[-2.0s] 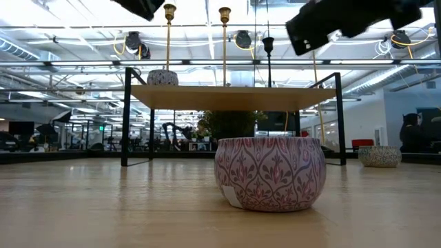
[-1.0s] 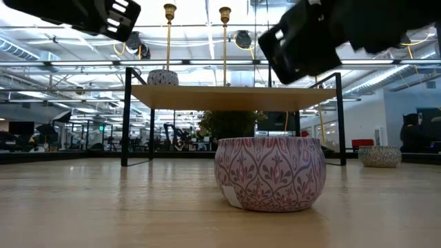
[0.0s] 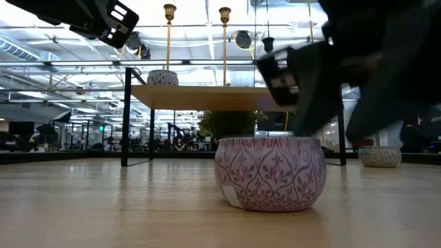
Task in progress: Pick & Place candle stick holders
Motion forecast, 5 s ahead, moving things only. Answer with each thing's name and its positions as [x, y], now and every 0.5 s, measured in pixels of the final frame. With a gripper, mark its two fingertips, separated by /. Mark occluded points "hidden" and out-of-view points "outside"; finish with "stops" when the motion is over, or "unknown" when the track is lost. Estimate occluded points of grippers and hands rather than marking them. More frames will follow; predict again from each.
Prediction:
pink patterned candle holder: [270, 174] [276, 166] [265, 106] [241, 38] [230, 52] [236, 73] [234, 79] stops
robot's left gripper: [109, 32]/[93, 24] [109, 32]/[93, 24] [108, 34]/[91, 26] [112, 27]/[95, 18] [120, 31]/[105, 24] [116, 45]/[102, 40] [121, 47]/[107, 42] [121, 47]/[108, 42] [128, 43]/[117, 38] [137, 38]/[127, 34] [141, 32]/[130, 28]
robot's right gripper: [347, 157]/[307, 153] [337, 188]/[309, 181] [312, 165]/[311, 164] [225, 18]/[225, 18] [226, 46]/[226, 46] [231, 60]/[231, 60] [232, 74]/[233, 75] [225, 65]/[227, 70] [257, 27]/[256, 34] [339, 46]/[336, 54] [398, 134]/[395, 132]

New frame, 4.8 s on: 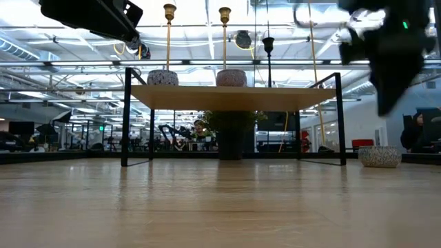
cream multicolour patterned candle holder: [380, 156] [380, 156] [379, 156] [378, 151] [383, 159] [388, 160] [389, 160] [396, 157] [377, 123] [304, 52] [282, 64]
robot's left gripper: [138, 37]/[128, 33] [148, 32]/[139, 28] [151, 36]/[143, 33] [151, 36]/[143, 33] [151, 38]/[142, 35] [151, 38]/[142, 35] [151, 38]/[142, 34] [151, 38]/[142, 34] [151, 38]/[142, 34] [152, 36]/[144, 33] [155, 39]/[148, 36]
robot's right gripper: [383, 109]/[382, 110] [384, 136]/[377, 133] [382, 148]/[376, 145] [376, 149]/[376, 149] [369, 127]/[369, 127] [370, 113]/[362, 117] [381, 143]/[377, 143] [384, 145]/[380, 145] [369, 135]/[369, 135] [294, 40]/[294, 40] [278, 64]/[278, 64]

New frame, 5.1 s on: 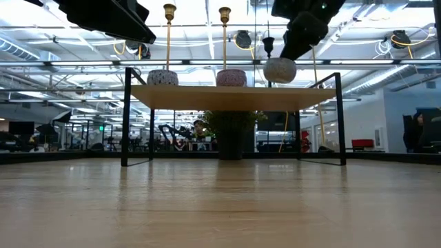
cream multicolour patterned candle holder: [280, 70] [287, 79] stops
robot's left gripper: [155, 39]/[148, 36] [155, 39]/[148, 36] [156, 38]/[148, 35] outside [117, 10]/[113, 6] [110, 33]/[107, 31] [103, 43]/[100, 40] [100, 52]/[94, 50] [108, 61]/[103, 60] [110, 76]/[105, 76] [103, 60]/[99, 59]
robot's right gripper: [278, 66]/[278, 66] [285, 76]/[285, 76] [279, 71]/[279, 70] [289, 20]/[288, 22] [319, 23]/[316, 25] [337, 50]/[333, 53] [341, 51]/[337, 53] stops

